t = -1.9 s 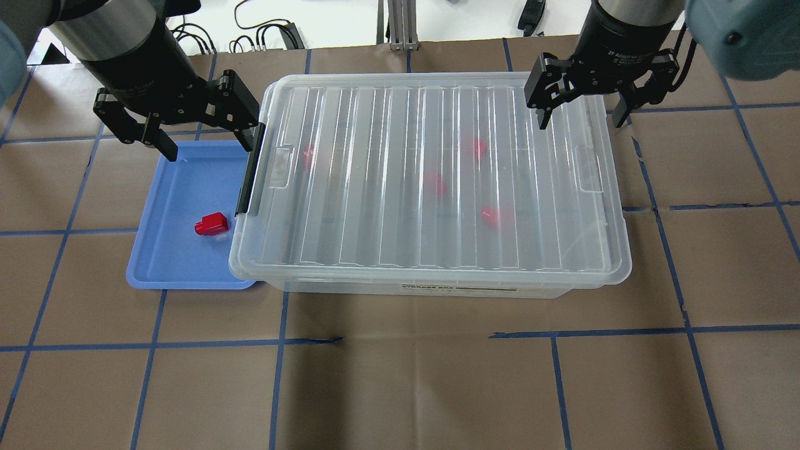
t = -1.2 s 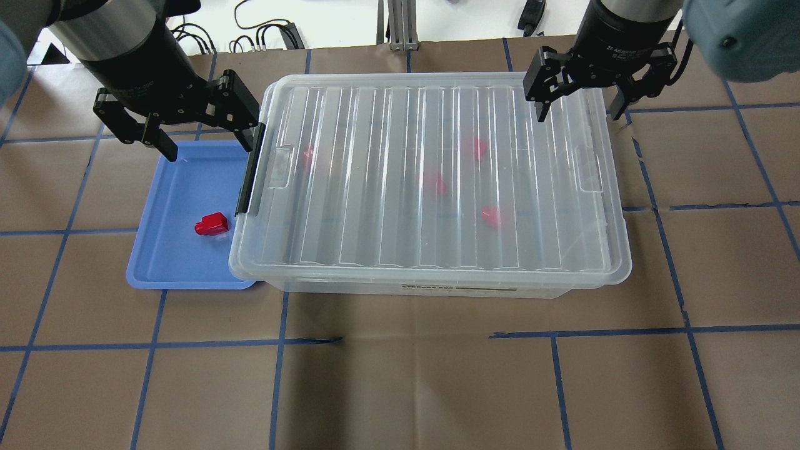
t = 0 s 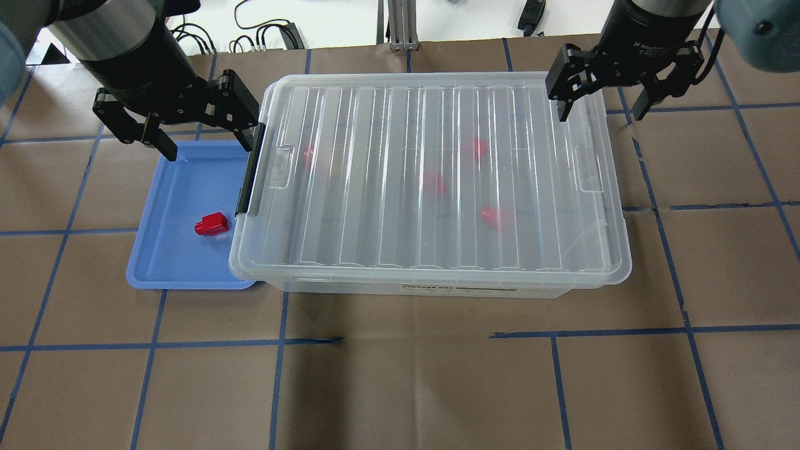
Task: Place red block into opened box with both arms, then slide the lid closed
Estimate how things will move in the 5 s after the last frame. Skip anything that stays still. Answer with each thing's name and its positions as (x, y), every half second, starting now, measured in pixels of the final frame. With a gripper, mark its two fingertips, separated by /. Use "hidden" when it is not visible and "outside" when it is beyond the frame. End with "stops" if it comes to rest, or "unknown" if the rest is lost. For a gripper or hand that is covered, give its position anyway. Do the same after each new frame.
clear plastic lid: (432, 175) (432, 175) (432, 175) (432, 175) (432, 175) (434, 175) (442, 174) (462, 174) (492, 174) (525, 175) (561, 176)
robot's left gripper: (181, 155)/(250, 145) (181, 155)/(250, 145) (181, 155)/(250, 145) (182, 155)/(250, 146) (181, 155)/(250, 145) (181, 154)/(250, 145) (181, 154)/(250, 145) (181, 154)/(250, 146) (172, 144)/(236, 150) (152, 137)/(199, 163) (143, 148)/(163, 189)
robot's right gripper: (564, 116)/(633, 115) (626, 115)/(696, 113) (638, 151)/(703, 149) (620, 176)/(679, 173) (610, 181)/(665, 175) (606, 186)/(658, 178) (610, 183)/(661, 172) (629, 181)/(681, 170) (659, 181)/(713, 171) (694, 184)/(748, 175) (733, 189)/(789, 180)

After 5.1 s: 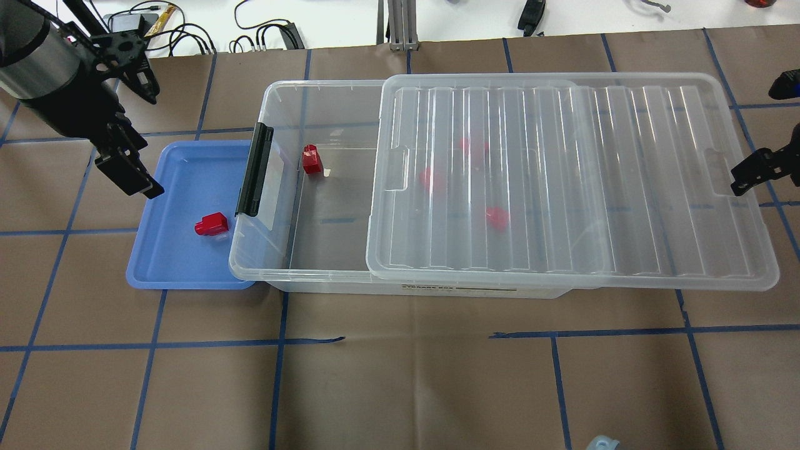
red block: (211, 225) (211, 225) (211, 225) (211, 225) (211, 225) (211, 225) (205, 212) (201, 184) (233, 178) (292, 190) (339, 202)
robot's left gripper: (144, 150)/(160, 192) (157, 165)/(152, 212) (178, 184)/(172, 226) (195, 196)/(190, 234) (205, 202)/(202, 238) (212, 210)/(210, 240) (206, 205)/(205, 219) (187, 174)/(184, 189) (248, 161)/(246, 177) (317, 173)/(317, 188) (340, 195)/(340, 209)
robot's right gripper: (738, 189)/(793, 180) (753, 188)/outside (766, 183)/outside (743, 153)/outside (645, 113)/(716, 116) (552, 120)/(625, 125) (542, 125)/(614, 130) (546, 122)/(618, 127) stops

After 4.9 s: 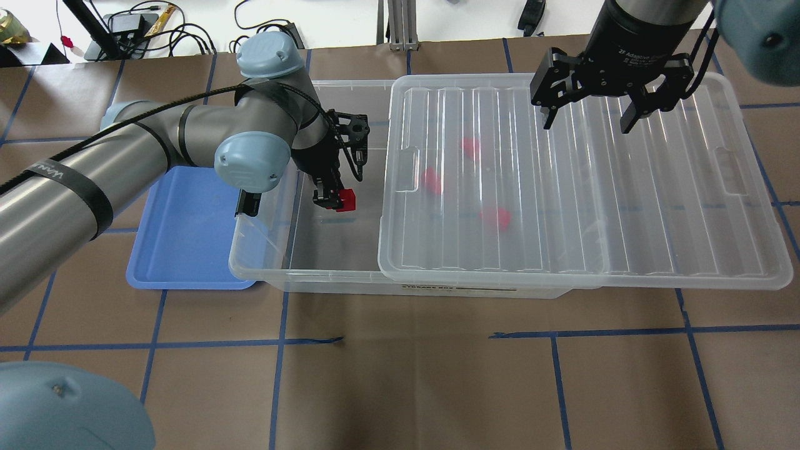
red block: (340, 200) (336, 210) (334, 216) stops
robot's left gripper: (339, 191)/(338, 205) (334, 206)/(334, 220) (331, 194)/(330, 219) (311, 159)/(310, 199) (275, 133)/(286, 175) (237, 121)/(284, 150) (204, 139)/(269, 147) (199, 151)/(268, 144) stops
robot's right gripper: (548, 124)/(620, 128) (548, 125)/(620, 129) (548, 125)/(619, 129) (553, 123)/(624, 128) (608, 112)/(679, 116) (721, 113)/(790, 111) outside outside (788, 181)/outside (776, 188)/outside (765, 191)/outside

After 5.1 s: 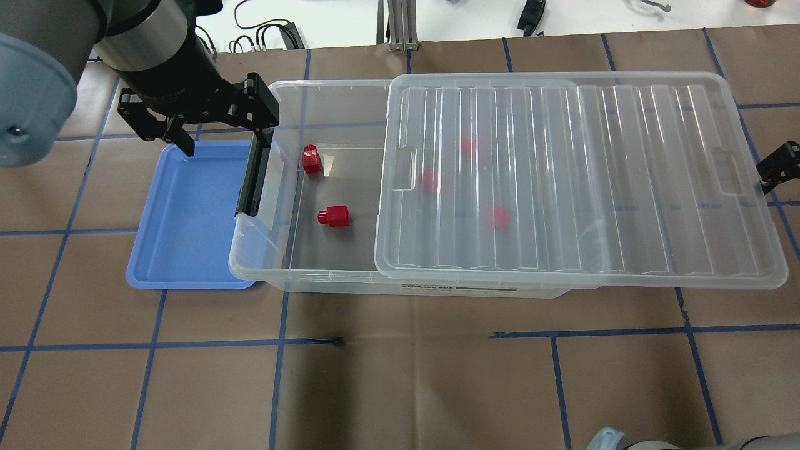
clear plastic lid: (574, 175) (561, 174) (541, 173) (520, 174) (498, 175) (475, 175) (456, 175) (441, 175) stops
robot's right gripper: (762, 191)/outside (747, 187)/outside (728, 180)/(784, 182) (705, 187)/(761, 189) (686, 188)/(741, 192) (662, 186)/(717, 190) (641, 185)/(697, 189) (624, 189)/(677, 196) (630, 173)/(685, 179) (627, 141)/(690, 142) (572, 146)/(642, 149)

